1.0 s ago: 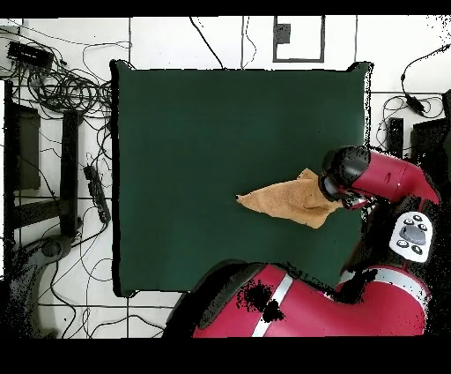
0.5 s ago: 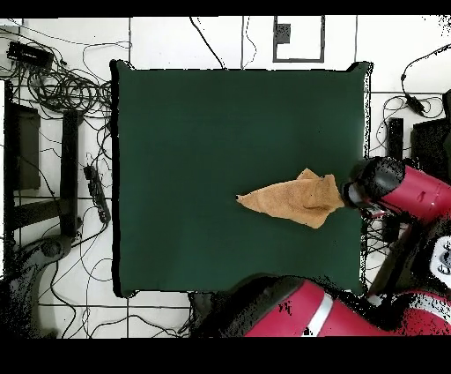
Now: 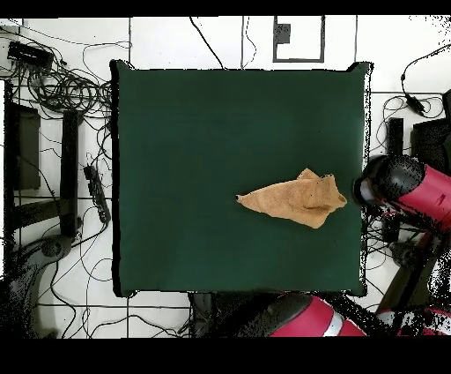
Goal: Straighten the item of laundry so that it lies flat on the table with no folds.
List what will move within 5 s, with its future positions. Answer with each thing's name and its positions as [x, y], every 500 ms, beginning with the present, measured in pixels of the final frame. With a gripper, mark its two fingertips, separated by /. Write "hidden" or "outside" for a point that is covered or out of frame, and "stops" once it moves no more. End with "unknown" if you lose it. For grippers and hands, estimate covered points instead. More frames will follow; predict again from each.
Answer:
gripper: [379, 194]/[383, 209] [371, 185]/[375, 200] [358, 177]/[362, 192] [349, 168]/[352, 183] [333, 154]/[335, 169] [315, 164]/[317, 179] [315, 182]/[318, 196] [326, 172]/[329, 186] [341, 175]/[344, 189] [355, 188]/[356, 202] [352, 198]/[354, 212]

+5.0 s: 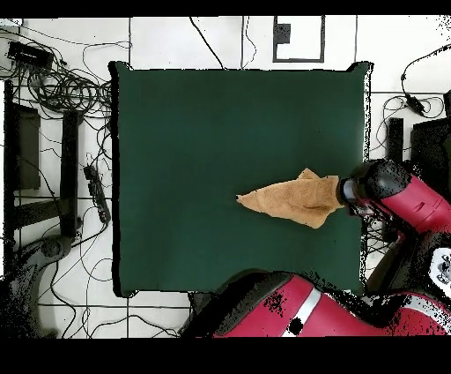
tan cloth: [299, 199] [297, 204] [297, 202] [297, 201] [297, 201] [297, 201] [297, 201] [296, 201] [300, 201] [310, 200] [332, 205]
gripper: [353, 198]/[354, 212] [335, 217]/[337, 231] [339, 209]/[341, 223] [345, 190]/[346, 204] [342, 191]/[343, 205] [331, 202]/[333, 216] [329, 204]/[331, 218] [334, 202]/[334, 202] [334, 204]/[334, 204] [359, 216]/[359, 216] [382, 230]/[382, 230]

